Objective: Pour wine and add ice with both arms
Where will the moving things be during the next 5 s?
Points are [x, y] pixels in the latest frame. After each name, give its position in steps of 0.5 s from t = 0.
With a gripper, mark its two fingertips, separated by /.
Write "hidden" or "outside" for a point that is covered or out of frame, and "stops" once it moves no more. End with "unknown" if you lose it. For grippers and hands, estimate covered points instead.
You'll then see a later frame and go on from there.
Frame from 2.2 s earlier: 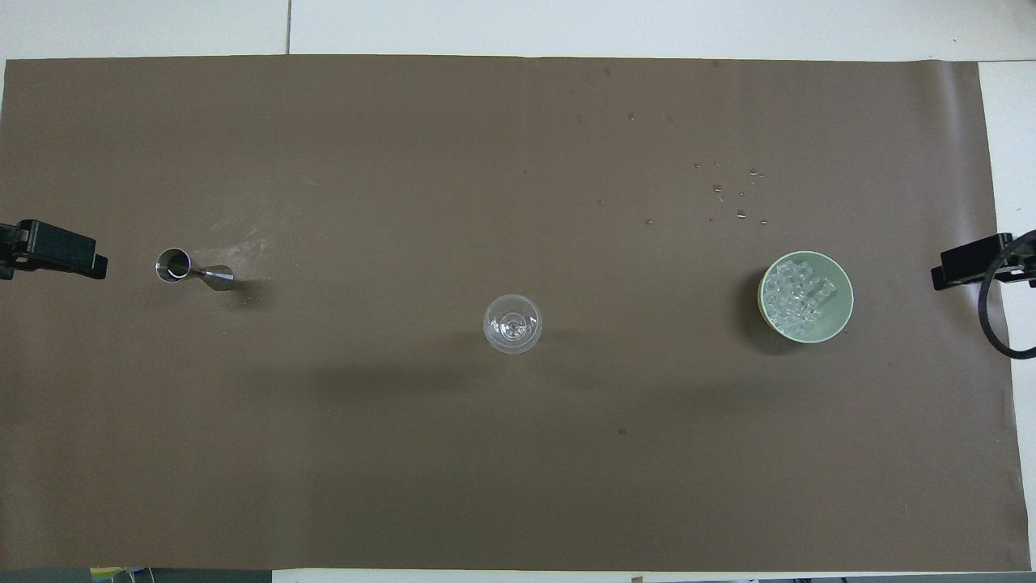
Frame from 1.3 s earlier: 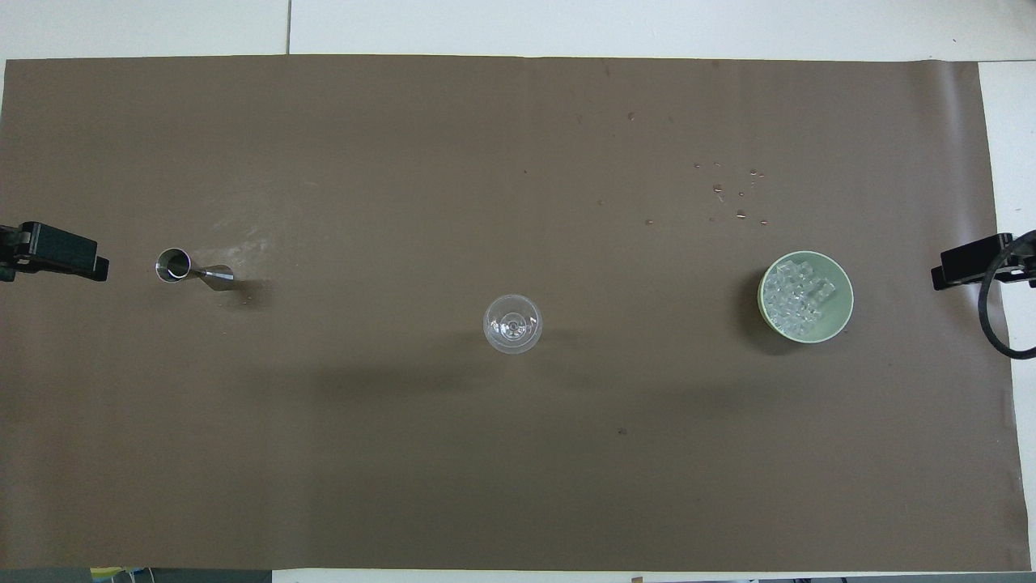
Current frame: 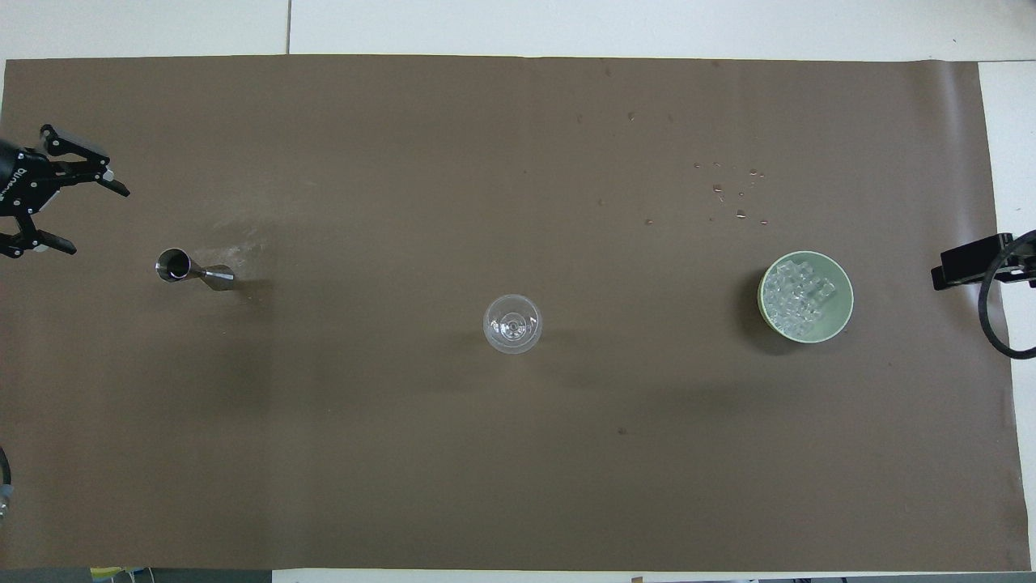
metal jigger: [193, 270] [193, 270] [193, 270] [193, 270] [193, 270] [193, 270] [193, 270] [193, 270] [194, 270] [196, 270] [200, 247]
robot's left gripper: [121, 194]/[70, 246] [114, 179]/[98, 242] [122, 226]/[118, 283] [154, 253]/[159, 310] [176, 269]/[196, 321] [186, 265]/[217, 312] [182, 259]/[216, 304] [189, 253]/[224, 297] [197, 258]/[219, 285] [202, 263]/[211, 273] [187, 242]/[196, 254]

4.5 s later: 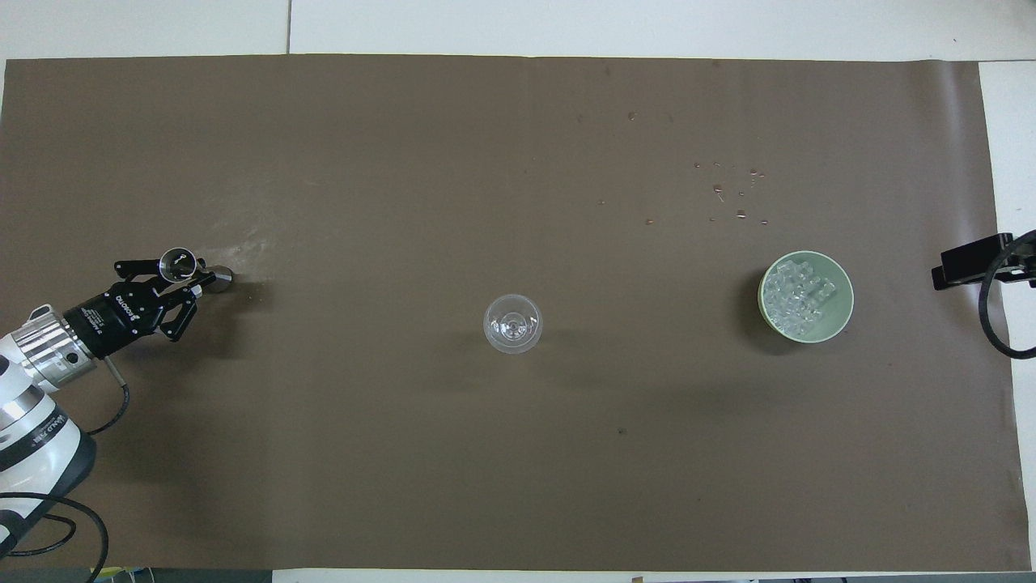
metal jigger: [196, 270] [200, 246] [237, 229] [366, 240] [442, 270] [458, 286] [463, 293] [463, 296] [462, 295] [461, 291] [462, 285]
robot's left gripper: [202, 262]/[211, 273] [187, 240]/[197, 252] [244, 214]/[254, 227] [372, 234]/[382, 247] [436, 260]/[444, 276] [453, 272]/[458, 288] [457, 276]/[459, 292] [455, 277]/[455, 293] [453, 277]/[451, 293] [454, 268]/[452, 284] [456, 265]/[453, 280]
robot's right gripper: [1032, 276]/[941, 279] [1032, 276]/[941, 279] [1032, 276]/[941, 279] [1032, 276]/[941, 279] [1034, 276]/[943, 279] [1034, 276]/[944, 278] [1033, 275]/[941, 278] [999, 267]/[914, 268] [944, 283]/[868, 280] [862, 275]/[796, 276] [855, 281]/[792, 281]

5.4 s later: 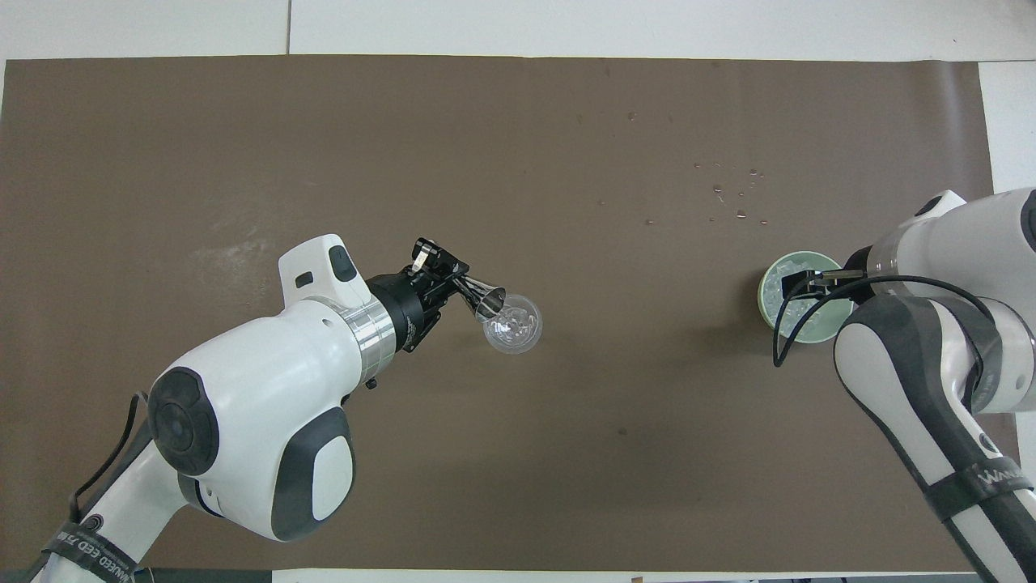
metal jigger: [463, 282] [466, 282] [469, 276] [469, 274] [470, 274] [473, 273] [474, 272] [443, 261] [381, 244] [264, 225] [195, 232]
robot's left gripper: [461, 263]/[457, 277] [466, 262]/[460, 276] [469, 261]/[461, 274] [472, 255]/[462, 267] [470, 255]/[459, 266] [477, 258]/[465, 268] [478, 255]/[467, 266] [461, 258]/[454, 273] [369, 226]/[370, 243] [256, 218]/[260, 234] [201, 227]/[206, 241]
robot's right gripper: [848, 292]/[788, 292] [830, 293]/[783, 292] [810, 297]/[767, 293] [811, 299]/[768, 294] [819, 303]/[776, 298] [814, 310]/[777, 305] [812, 311]/[778, 306] stops

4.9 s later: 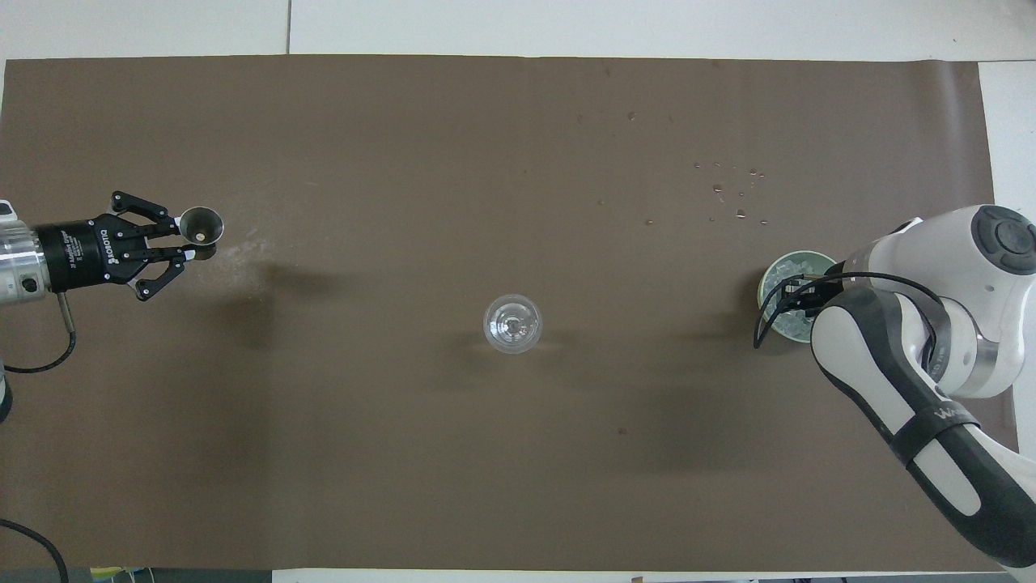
metal jigger: [201, 232] [185, 244] [182, 263] [196, 275] stops
clear ice cube: [790, 295] [790, 295] [790, 295] [790, 295] [790, 295] [790, 295] [790, 292] [798, 279] [753, 250] [638, 231] [527, 267]
robot's left gripper: [205, 227]/[210, 242] [163, 240]/[170, 253] [191, 259]/[199, 271] [200, 265]/[209, 276] [208, 265]/[216, 275] [190, 255]/[218, 287] [174, 256]/[212, 303] [154, 279]/[180, 334] [88, 266]/[89, 331] [36, 221]/[10, 288] [140, 199]/[78, 248]
robot's right gripper: [806, 309]/[780, 306] [802, 311]/[782, 308] [802, 310]/[783, 308] [799, 310]/[785, 308] [798, 309]/[784, 308] [799, 306]/[785, 305] [802, 305]/[788, 303] [811, 296]/[796, 294] [772, 267]/[756, 262] [665, 260]/[648, 252] [557, 298]/[539, 290]

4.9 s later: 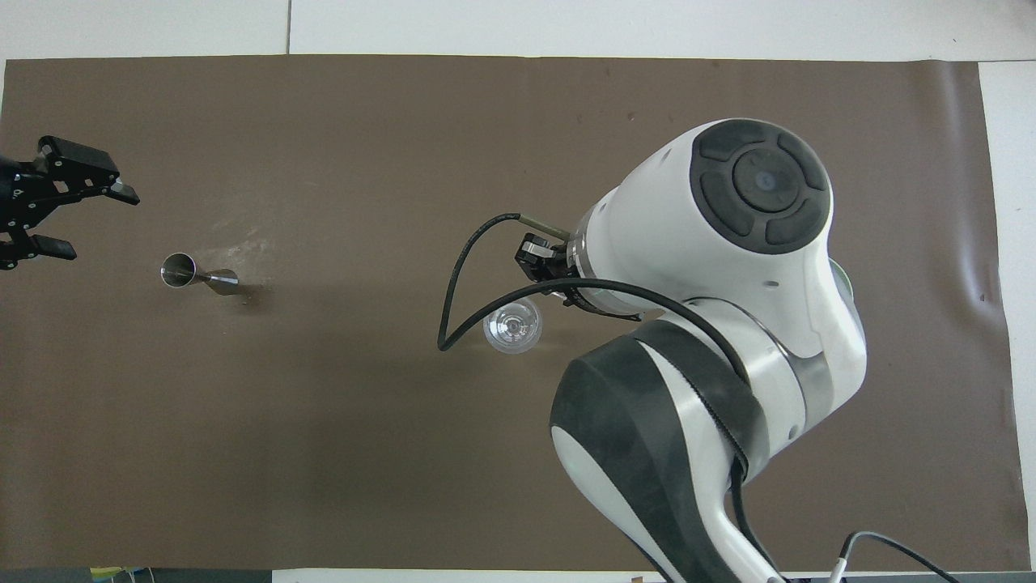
clear ice cube: [531, 262] [495, 298] [497, 309] [502, 314] [509, 321] stops
robot's left gripper: [131, 198]/[71, 249] [158, 229]/[78, 256] [123, 253]/[36, 272] [109, 279]/[19, 290] [97, 281]/[3, 290] [99, 273]/[6, 282] [100, 274]/[7, 283] [101, 272]/[9, 280] [107, 270]/[16, 275] [109, 262]/[19, 258] [108, 259]/[19, 254]
robot's right gripper: [567, 295]/[549, 287] [513, 317]/[496, 308] [514, 325]/[498, 316] [519, 329]/[501, 319] [520, 333]/[497, 321] [560, 309]/[518, 286] [753, 275]/[682, 243] [938, 274]/[859, 248] outside/[968, 295] [1026, 306]/[938, 287] outside/[956, 277]

